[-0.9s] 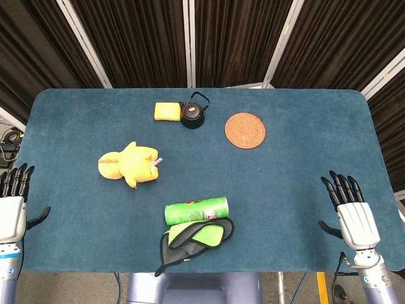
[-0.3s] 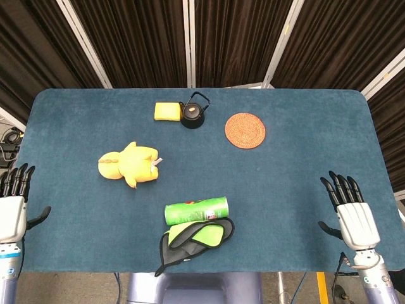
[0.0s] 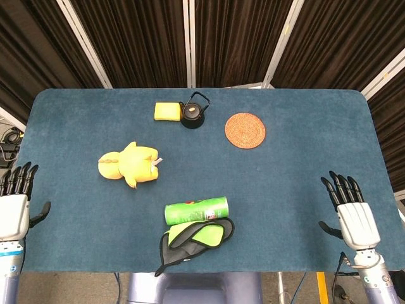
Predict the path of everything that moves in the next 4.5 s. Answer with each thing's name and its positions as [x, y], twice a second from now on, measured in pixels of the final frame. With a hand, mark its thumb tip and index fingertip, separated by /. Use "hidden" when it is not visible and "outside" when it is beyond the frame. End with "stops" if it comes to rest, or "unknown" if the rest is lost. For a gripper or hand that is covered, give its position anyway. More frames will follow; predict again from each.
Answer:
yellow plush toy: [130, 165] [130, 165] [130, 165] [130, 165] [135, 165] [132, 165] [130, 164] [125, 163] [120, 161] [128, 163]
left robot hand: [49, 203]/[37, 165] [59, 180]/[69, 151] [88, 165]/[101, 139] [108, 165]/[120, 139] [125, 169]/[138, 146] [127, 167]/[141, 143] [123, 168]/[136, 145] [113, 169]/[125, 145] [91, 171]/[102, 145] [74, 175]/[83, 149]
right robot hand: [320, 222]/[321, 178] [320, 222]/[322, 178] [322, 220]/[326, 175] [324, 220]/[328, 174] [323, 220]/[328, 174] [324, 220]/[329, 174] [323, 220]/[328, 175] [322, 221]/[326, 176] [321, 221]/[324, 176] [320, 222]/[323, 177]

